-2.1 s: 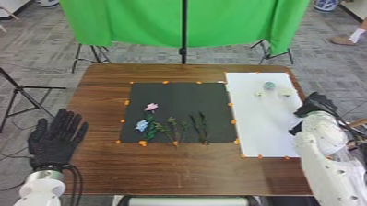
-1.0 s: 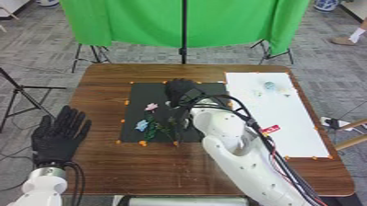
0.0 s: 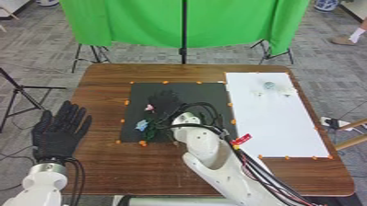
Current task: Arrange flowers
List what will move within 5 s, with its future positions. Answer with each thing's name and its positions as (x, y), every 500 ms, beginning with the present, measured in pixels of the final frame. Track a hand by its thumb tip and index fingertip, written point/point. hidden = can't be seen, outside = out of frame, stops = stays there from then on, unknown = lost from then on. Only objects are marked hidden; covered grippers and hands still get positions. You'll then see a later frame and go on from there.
small cream flower head: (259, 94) (259, 94) (259, 94) (259, 94) (259, 94) hidden (223, 94) (182, 109) (180, 118) (182, 121) (183, 124)
right hand: (157, 115)/(151, 102) (158, 116)/(153, 103) (159, 117)/(154, 104) (210, 87)/(214, 74) (254, 95)/(258, 84) (249, 98)/(252, 88) (224, 97)/(225, 86) (185, 112)/(182, 101) (182, 120)/(179, 108) (184, 124)/(180, 112) (192, 119)/(189, 105)

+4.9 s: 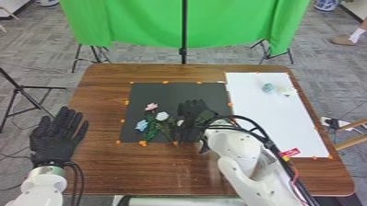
large white flower head: (286, 92) (286, 92) (286, 92) (279, 89) (245, 74) (188, 95) (192, 110) (194, 113) stops
left hand: (46, 117)/(65, 108) (46, 117)/(65, 108) (46, 118)/(65, 109) (50, 119)/(70, 109) (50, 121)/(69, 111) (52, 117)/(71, 109) (53, 117)/(72, 108) (53, 118)/(72, 109) (55, 118)/(73, 109) (58, 117)/(75, 108) (63, 114)/(79, 104)
right hand: (183, 125)/(178, 112) (230, 93)/(230, 77) (288, 92)/(294, 80) (276, 98)/(279, 85) (245, 81)/(248, 69) (191, 101)/(184, 88) (193, 116)/(185, 102) (196, 118)/(188, 104) (210, 98)/(207, 82) (227, 88)/(228, 72) (249, 93)/(250, 80)

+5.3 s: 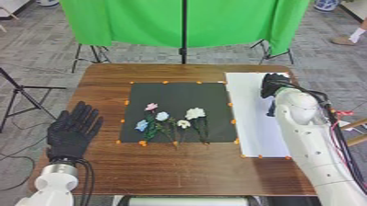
left hand: (65, 112)/(81, 102) (66, 112)/(83, 102) (67, 112)/(84, 102) (66, 113)/(83, 104) (64, 116)/(82, 107) (61, 115)/(80, 105) (57, 111)/(77, 102) (53, 107)/(73, 98) (38, 99)/(58, 89) (15, 88)/(36, 75) (1, 80)/(20, 67)
right hand: (263, 96)/(264, 85) (239, 106)/(241, 95) (216, 116)/(218, 105) (211, 118)/(213, 106) (210, 118)/(211, 104) (218, 110)/(219, 95) (230, 96)/(233, 82) (243, 82)/(247, 68) (249, 72)/(257, 57) (251, 66)/(263, 47) (252, 61)/(267, 41)

